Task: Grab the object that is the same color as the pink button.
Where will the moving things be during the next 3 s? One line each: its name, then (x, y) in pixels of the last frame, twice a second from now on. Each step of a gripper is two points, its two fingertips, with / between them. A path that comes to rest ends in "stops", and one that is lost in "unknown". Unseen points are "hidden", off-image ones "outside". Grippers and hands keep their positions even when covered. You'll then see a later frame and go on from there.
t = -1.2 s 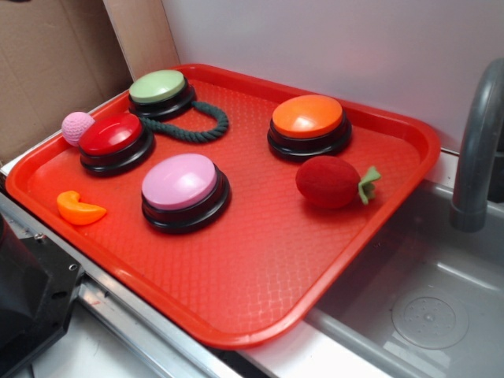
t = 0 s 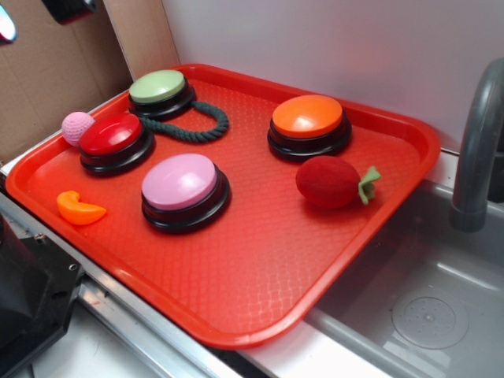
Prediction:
pink crocheted ball: (79, 129) (79, 129) (79, 129) (79, 129) (80, 129) (75, 100) (86, 55)
robot's right gripper: (15, 43)/(78, 21) (36, 75)/(92, 45) (45, 107)/(93, 80) (55, 138)/(98, 113) (65, 151)/(102, 128) (61, 130)/(92, 113) (81, 67)/(116, 53)

